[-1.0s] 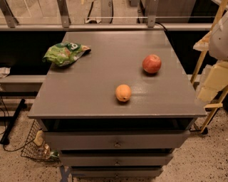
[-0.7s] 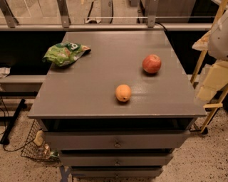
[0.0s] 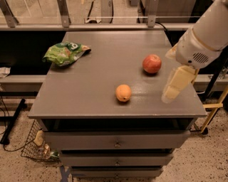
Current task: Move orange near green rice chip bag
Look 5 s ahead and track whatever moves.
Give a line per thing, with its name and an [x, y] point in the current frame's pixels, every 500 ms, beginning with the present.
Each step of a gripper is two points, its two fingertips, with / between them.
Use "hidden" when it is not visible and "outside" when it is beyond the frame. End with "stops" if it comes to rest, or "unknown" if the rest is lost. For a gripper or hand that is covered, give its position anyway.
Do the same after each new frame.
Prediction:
orange: [123, 93] [123, 93] [123, 93] [123, 93] [123, 93] [123, 93] [123, 93] [117, 81] [116, 77] [107, 64] [100, 55]
robot gripper with beige fingers: [165, 101]/[166, 55] [150, 105]/[155, 62] [137, 111]/[143, 69] [131, 113]/[138, 72] [127, 111]/[134, 76] [125, 106]/[129, 81] [122, 102]/[125, 86] [117, 91]/[120, 74] [115, 87]/[118, 70] [107, 73]/[109, 58] [99, 63]/[103, 50]

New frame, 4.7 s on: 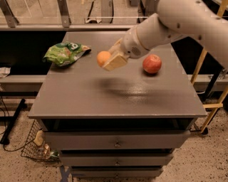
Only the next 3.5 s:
orange: [104, 59] [98, 53] [91, 53] [82, 56] [79, 57] stops
robot gripper with beige fingers: [104, 68]/[107, 53] [97, 61]/[101, 48] [89, 60]/[93, 48] [81, 63]/[85, 51] [78, 64]/[82, 52] [78, 64]/[82, 52] [78, 64]/[82, 50] [76, 71]/[82, 48]

